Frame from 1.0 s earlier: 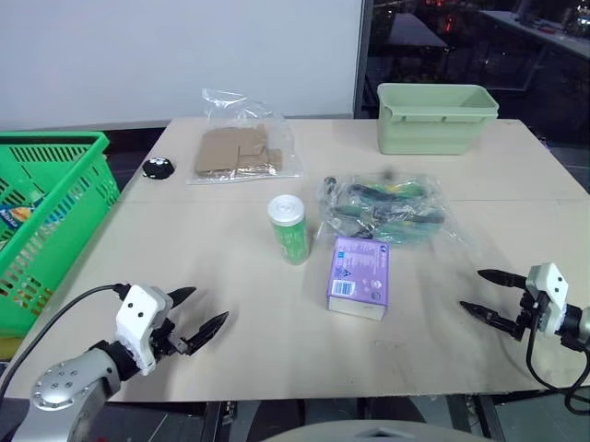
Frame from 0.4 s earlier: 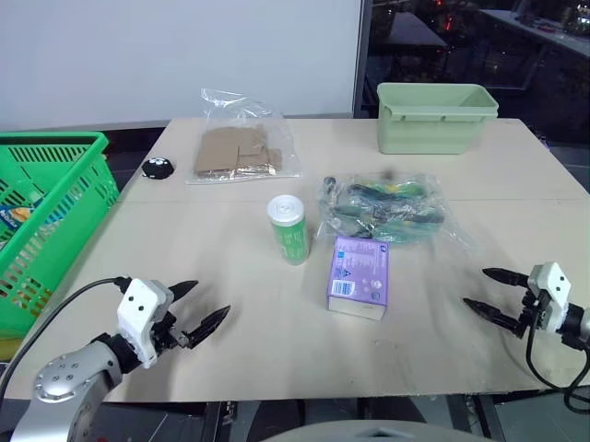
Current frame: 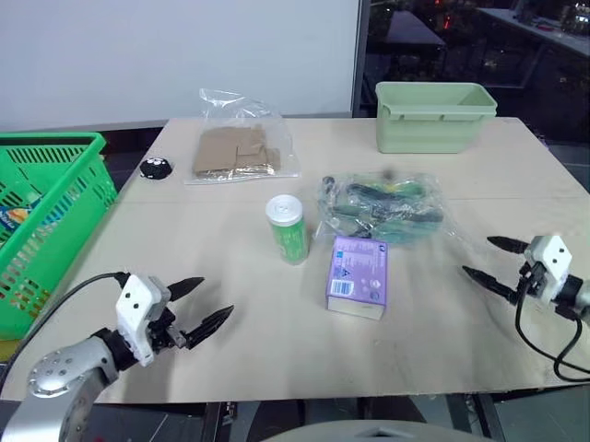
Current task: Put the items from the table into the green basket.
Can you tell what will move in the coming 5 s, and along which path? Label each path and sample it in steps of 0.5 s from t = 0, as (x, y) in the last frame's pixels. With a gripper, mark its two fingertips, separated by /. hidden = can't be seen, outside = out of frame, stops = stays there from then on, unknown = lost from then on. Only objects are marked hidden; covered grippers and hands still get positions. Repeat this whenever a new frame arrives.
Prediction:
clear plastic bag of green and black items: (383, 209) (383, 209) (385, 202) (387, 193) (441, 198) (513, 224) (496, 215) (514, 226) (524, 231) stops
green can with white lid: (288, 229) (288, 229) (289, 229) (290, 228) (285, 230) (274, 232) (261, 236) (282, 229) (289, 228) (289, 228) (242, 202)
purple box: (358, 277) (358, 277) (358, 277) (359, 277) (355, 276) (346, 275) (336, 275) (353, 276) (359, 277) stops
left gripper: (205, 278)/(234, 306) (221, 247)/(240, 293) (224, 234)/(244, 283) (223, 225)/(247, 272) (258, 196)/(283, 243) (303, 175)/(325, 221) (275, 170)/(301, 211) (211, 216)/(247, 239) (264, 223)/(295, 244) (275, 222)/(310, 239) (228, 198)/(262, 211)
right gripper: (486, 238)/(462, 266) (430, 206)/(420, 244) (418, 201)/(412, 230) (415, 205)/(412, 219) (482, 215)/(470, 233) (572, 244)/(545, 273) (525, 205)/(503, 243) (460, 215)/(455, 257) (455, 213)/(450, 252) (455, 212)/(448, 252) (444, 196)/(439, 238)

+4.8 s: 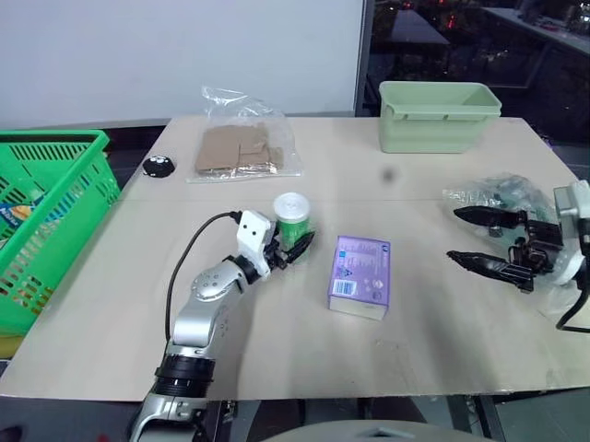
clear plastic bag of green and black items: (524, 231) (527, 234) (531, 238) (535, 242) (535, 242) (532, 240) (526, 236) (516, 229) (507, 223) (503, 221) (516, 232)
green can with white lid: (294, 226) (163, 167) (32, 109) (8, 145) hidden hidden hidden hidden hidden hidden hidden
purple box: (359, 277) (362, 278) (366, 278) (369, 279) (368, 278) (367, 278) (362, 277) (355, 276) (356, 275) (307, 214) (182, 223)
left gripper: (282, 219)/(314, 232) (147, 167)/(184, 179) (13, 115)/(53, 125) outside outside (87, 158)/(135, 175) (204, 205)/(242, 222) (325, 255)/(352, 272) (337, 265)/(346, 266) (289, 213)/(298, 212) outside
right gripper: (453, 212)/(446, 252) (430, 173)/(427, 217) (407, 134)/(408, 181) (402, 134)/(403, 180) (402, 138)/(402, 183) (413, 139)/(411, 183) (438, 193)/(432, 233) (462, 256)/(454, 292) (467, 262)/(457, 300) (458, 223)/(448, 262) (439, 195)/(433, 239)

